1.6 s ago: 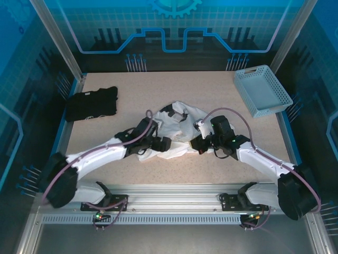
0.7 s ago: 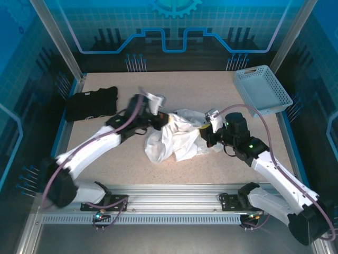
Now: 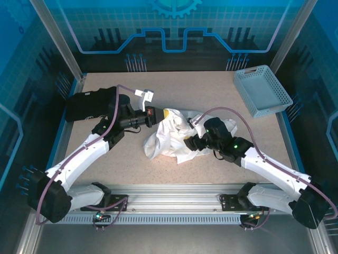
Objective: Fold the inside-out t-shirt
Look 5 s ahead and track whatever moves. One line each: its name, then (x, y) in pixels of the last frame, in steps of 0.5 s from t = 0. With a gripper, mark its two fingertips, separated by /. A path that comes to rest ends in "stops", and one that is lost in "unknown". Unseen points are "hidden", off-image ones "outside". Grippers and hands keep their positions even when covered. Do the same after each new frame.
robot's left gripper: (168, 112)/(168, 112) (162, 111)/(162, 111) (150, 120)/(158, 122) (164, 136)/(170, 138) (177, 130)/(177, 130) (174, 128)/(174, 128) (174, 129)/(174, 129) (174, 130)/(174, 130) (174, 131)/(174, 131) (165, 124)/(165, 124) (165, 127)/(165, 127)
robot's right gripper: (187, 138)/(197, 129) (177, 132)/(178, 132) (174, 133)/(174, 133) (177, 130)/(177, 130) (186, 126)/(186, 126) (189, 131)/(195, 127) (183, 136)/(186, 132) (184, 131)/(188, 128) (178, 131)/(183, 128) (188, 123)/(188, 123) (174, 131)/(177, 126)

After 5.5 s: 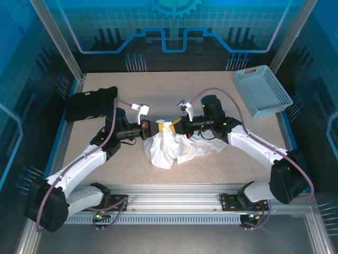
robot's left gripper: (163, 126)/(163, 126) (142, 127)/(149, 128) (156, 133)/(164, 135) (165, 124)/(165, 124) (162, 128)/(163, 129) (163, 130)/(163, 130) (154, 131)/(159, 133) (148, 133)/(159, 137) (150, 124)/(158, 127) (152, 131)/(152, 131) (154, 144)/(157, 145)
robot's right gripper: (170, 127)/(170, 127) (159, 123)/(159, 123) (159, 117)/(159, 117) (163, 116)/(164, 116) (174, 125)/(181, 121) (174, 129)/(174, 128) (173, 125)/(173, 125) (169, 128)/(169, 128) (170, 131)/(170, 131) (183, 128)/(183, 128) (183, 128)/(183, 128)

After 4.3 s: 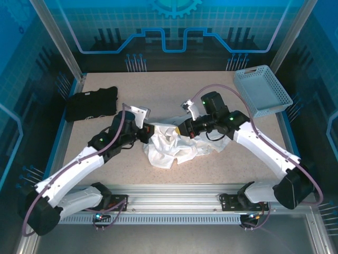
robot's left gripper: (154, 127)/(154, 127) (157, 141)/(158, 141) (150, 142)/(157, 144) (156, 139)/(167, 148) (170, 141)/(170, 141) (180, 144)/(181, 145) (182, 144)/(182, 144) (182, 143)/(182, 143) (178, 140)/(178, 140) (172, 141)/(172, 141) (171, 143)/(171, 143)
robot's right gripper: (177, 130)/(177, 130) (187, 126)/(187, 126) (179, 131)/(179, 131) (178, 132)/(178, 132) (179, 133)/(179, 133) (186, 137)/(189, 135) (190, 155)/(195, 153) (187, 151)/(187, 151) (190, 148)/(190, 148) (199, 140)/(199, 140) (200, 139)/(200, 139)

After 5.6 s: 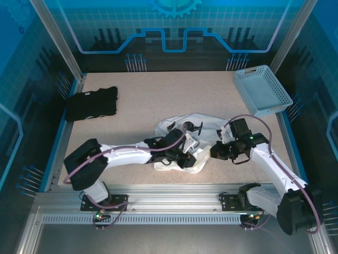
white t-shirt with black print: (188, 141) (189, 142) (189, 143) (189, 143) (189, 143) (176, 106) (167, 115) (166, 120) (166, 120) (166, 120) (168, 123)
robot's left gripper: (193, 161)/(195, 162) (200, 160)/(207, 168) (177, 144)/(186, 150) (145, 144)/(156, 141) (153, 147)/(154, 147) (145, 104)/(146, 104) (144, 145)/(152, 144) (145, 137)/(156, 135) (152, 133)/(152, 133) (151, 129)/(152, 129) (149, 129)/(149, 129)
robot's right gripper: (210, 155)/(210, 155) (221, 153)/(222, 153) (218, 146)/(229, 149) (180, 127)/(192, 125) (177, 123)/(179, 123) (196, 76)/(196, 76) (201, 138)/(210, 134) (175, 123)/(185, 119) (178, 124)/(188, 118) (169, 131)/(175, 122) (171, 121)/(171, 121)

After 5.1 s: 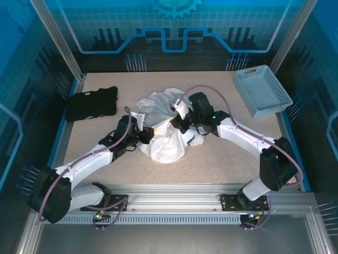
white t-shirt with black print: (169, 124) (171, 128) (172, 129) (172, 129) (173, 129) (173, 133) (174, 138) stops
robot's left gripper: (152, 130)/(153, 131) (156, 132)/(165, 137) (164, 140)/(171, 143) (169, 134)/(176, 136) (168, 132)/(168, 132) (161, 131)/(164, 132) (160, 137)/(166, 140) (169, 138)/(170, 139) (180, 132)/(180, 132) (178, 133)/(178, 133) (174, 129)/(174, 129)
robot's right gripper: (171, 121)/(171, 121) (175, 127)/(176, 126) (174, 127)/(174, 127) (177, 126)/(177, 126) (182, 125)/(183, 125) (172, 134)/(172, 134) (172, 132)/(173, 132) (173, 131)/(173, 131) (192, 126)/(198, 124) (179, 148)/(186, 143) (186, 139)/(188, 138)

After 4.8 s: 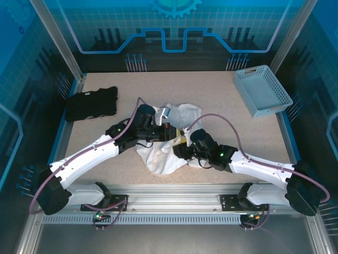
robot's left gripper: (178, 133)/(178, 133) (173, 127)/(173, 127) (172, 126)/(172, 126) (172, 126)/(172, 126) (172, 127)/(172, 127) (172, 127)/(172, 127) (164, 129)/(169, 128) (170, 139)/(173, 139) (162, 126)/(162, 126) (156, 130)/(160, 130) (171, 136)/(175, 137)
robot's right gripper: (174, 147)/(180, 143) (193, 127)/(193, 127) (176, 144)/(180, 139) (172, 138)/(175, 134) (170, 135)/(175, 129) (173, 130)/(173, 130) (179, 127)/(179, 127) (181, 125)/(181, 125) (182, 123)/(183, 123) (177, 121)/(177, 121) (177, 120)/(178, 120)

